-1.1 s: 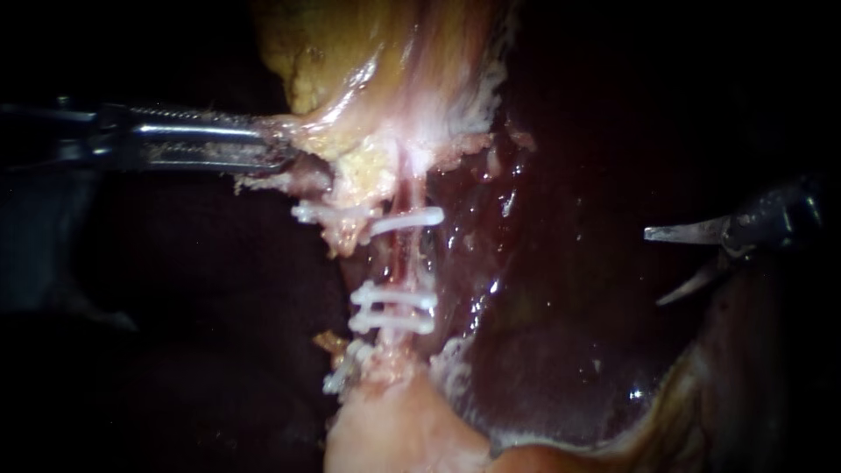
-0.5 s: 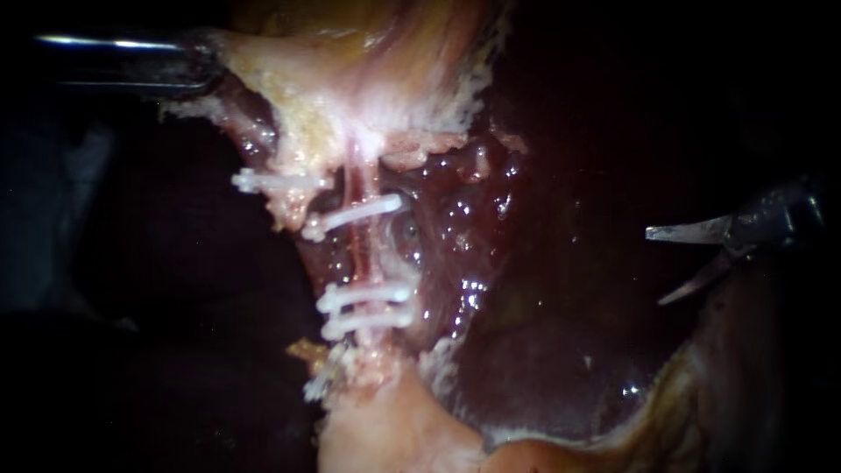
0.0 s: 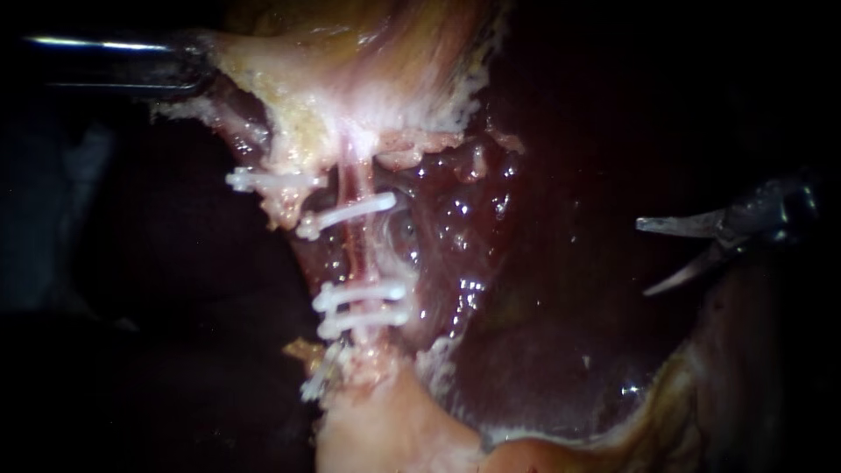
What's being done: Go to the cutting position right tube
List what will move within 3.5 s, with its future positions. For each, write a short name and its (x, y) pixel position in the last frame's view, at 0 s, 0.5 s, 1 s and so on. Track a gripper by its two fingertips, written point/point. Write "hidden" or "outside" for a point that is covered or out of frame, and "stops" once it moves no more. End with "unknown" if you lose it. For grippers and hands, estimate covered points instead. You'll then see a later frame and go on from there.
pink tube with three white clips: (359, 244) (359, 244) (359, 244) (357, 245) (351, 251) (344, 255) (337, 258) (336, 264)
right gripper: (637, 223)/(644, 294) (525, 221)/(528, 290) (438, 222)/(436, 283) (388, 230)/(380, 288) (353, 239)/(344, 297) (311, 246)/(305, 304) (257, 252)/(263, 309) (248, 261)/(255, 319)

